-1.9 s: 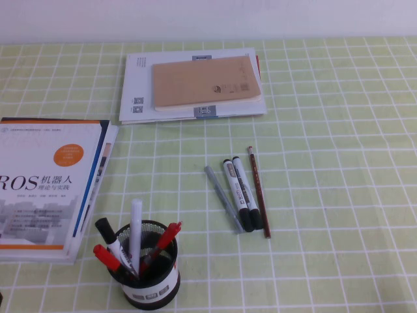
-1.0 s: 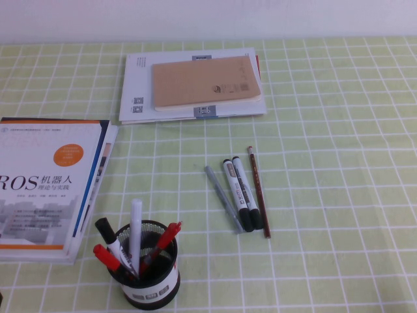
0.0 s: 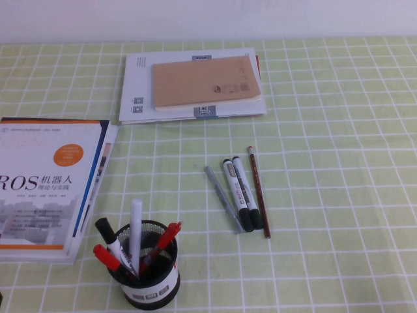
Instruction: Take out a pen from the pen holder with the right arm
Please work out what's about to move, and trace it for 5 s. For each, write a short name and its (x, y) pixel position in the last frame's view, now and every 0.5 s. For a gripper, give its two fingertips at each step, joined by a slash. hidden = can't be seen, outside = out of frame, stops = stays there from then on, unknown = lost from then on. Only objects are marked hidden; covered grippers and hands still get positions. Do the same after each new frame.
black robot gripper: outside outside outside outside (253, 210)/(266, 203) (202, 213)/(234, 201) (180, 237)/(209, 223) (167, 242)/(196, 226) (158, 233)/(187, 218) (157, 228)/(181, 217) (159, 217)/(176, 210)

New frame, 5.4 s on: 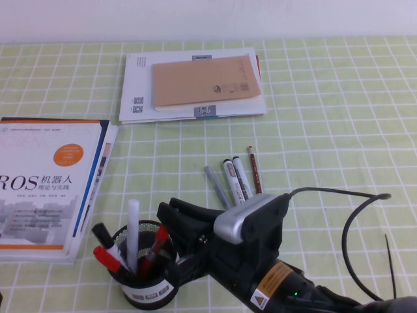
red retractable pen: (154, 249) (165, 231) (190, 204) (205, 196) (213, 198) (220, 200) (215, 201) (215, 204) (211, 206) (206, 209) (202, 211)
white pen: (133, 243) hidden (149, 245) stops
black robot gripper: (160, 208)/(172, 203) (168, 186)/(181, 179) (181, 158)/(194, 150) (184, 141)/(196, 132) (191, 150)/(203, 143) (197, 162)/(210, 157) (192, 167)/(204, 162) (193, 171)/(207, 166) (210, 183)/(224, 177) (239, 202)/(251, 196) (268, 221)/(277, 214)

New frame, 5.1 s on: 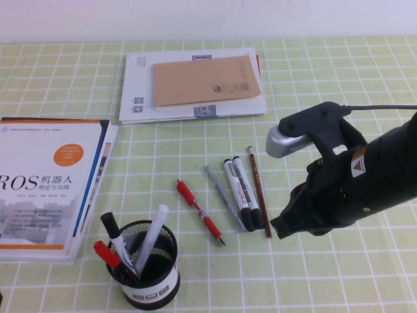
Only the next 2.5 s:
black robot gripper: (274, 225)/(283, 218) (297, 221)/(306, 206) (377, 218)/(379, 194) outside outside outside

